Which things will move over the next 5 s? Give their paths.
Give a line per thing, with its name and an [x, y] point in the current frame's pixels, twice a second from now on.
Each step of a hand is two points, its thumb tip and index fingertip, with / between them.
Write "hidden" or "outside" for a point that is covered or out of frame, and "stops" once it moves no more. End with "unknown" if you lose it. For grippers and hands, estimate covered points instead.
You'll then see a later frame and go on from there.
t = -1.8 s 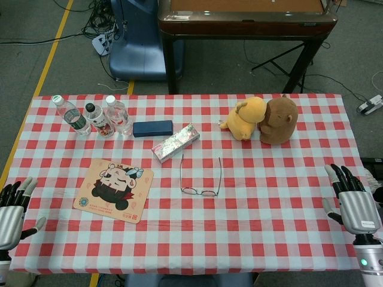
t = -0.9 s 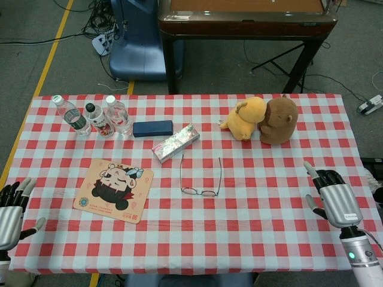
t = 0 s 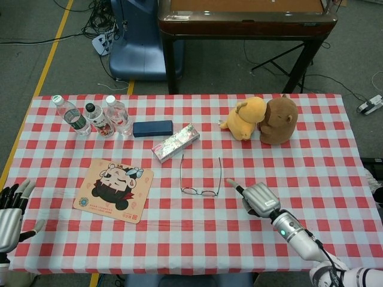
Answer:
thin-framed eyeglasses: [200, 182] [200, 182] [199, 187] [197, 194] [196, 199] [200, 195] stops
right robot hand: [244, 200]/[227, 179] [230, 201]/[215, 186] [223, 209]/[206, 195] [221, 215]/[203, 200] [226, 208]/[208, 192] [225, 197]/[208, 179] [226, 194]/[208, 176] [242, 195]/[223, 174] [246, 189]/[230, 170] [236, 192]/[219, 174] [226, 200]/[209, 183]

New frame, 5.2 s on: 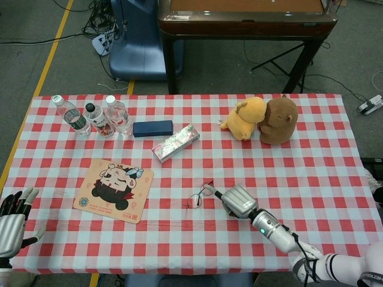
right robot hand: [223, 203]/[205, 186] [218, 204]/[201, 188] [214, 203]/[196, 187] [208, 221]/[185, 204] [206, 227]/[183, 212] [205, 218]/[184, 202] [211, 208]/[193, 191] [215, 205]/[198, 188] [219, 203]/[203, 186] [243, 194]/[230, 175] [296, 190]/[288, 163]

